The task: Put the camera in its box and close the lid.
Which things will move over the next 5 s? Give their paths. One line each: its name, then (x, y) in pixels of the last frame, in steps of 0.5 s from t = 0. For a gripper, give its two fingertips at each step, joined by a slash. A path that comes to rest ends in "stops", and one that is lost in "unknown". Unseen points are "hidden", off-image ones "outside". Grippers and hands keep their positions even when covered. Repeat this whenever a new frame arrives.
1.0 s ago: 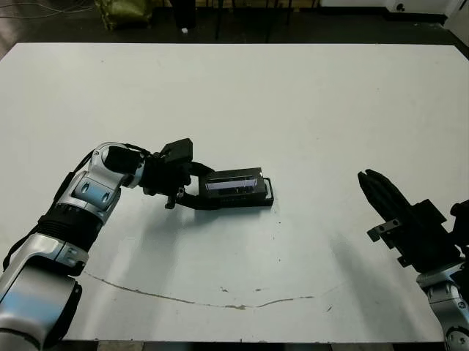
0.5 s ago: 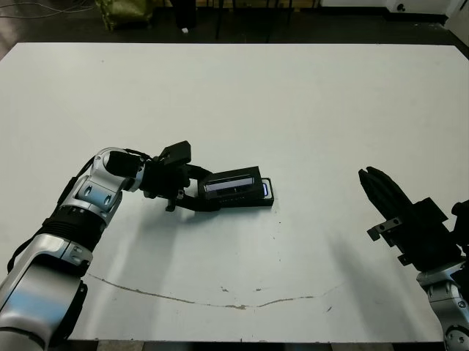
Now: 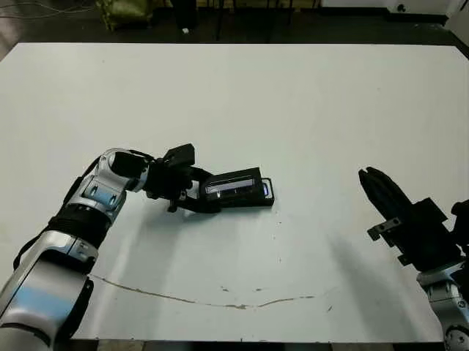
black windowed box lid: (232, 187) (240, 188) (247, 188) (250, 190) (252, 192) (251, 192) (244, 192) stops
left gripper: (221, 210)/(218, 178) (229, 209)/(225, 178) (236, 209)/(231, 178) (237, 210)/(234, 178) (238, 211)/(237, 179) (237, 212)/(240, 177) (249, 218)/(258, 170) (247, 220)/(253, 172) (251, 212)/(255, 162) (264, 188)/(251, 140) (250, 159)/(230, 131)
right gripper: (360, 170)/(368, 167) (361, 172)/(369, 169) (362, 173)/(369, 170) (361, 174)/(369, 171) (360, 175)/(368, 173) (358, 178)/(366, 175) (358, 180)/(366, 177) (355, 180)/(363, 177) (353, 182)/(360, 179) (351, 183)/(358, 180) (345, 188)/(352, 185)

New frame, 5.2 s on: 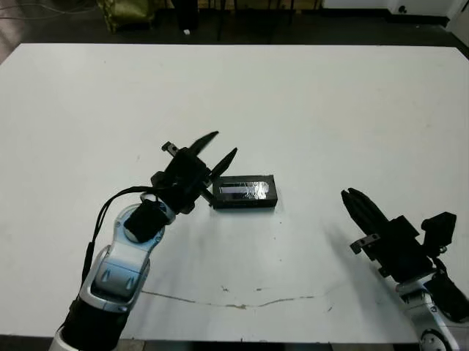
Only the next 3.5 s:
left gripper: (237, 148)/(218, 132) (242, 155)/(231, 147) (249, 164)/(241, 161) (258, 176)/(250, 174) (250, 172)/(242, 171) (216, 153)/(209, 153) (131, 126)/(126, 128) (85, 146)/(78, 146)
right gripper: (342, 191)/(349, 188) (340, 188)/(347, 185) (339, 186)/(346, 184) (339, 188)/(346, 186) (339, 189)/(346, 187) (342, 188)/(349, 185) (356, 172)/(364, 170) (372, 150)/(381, 149)

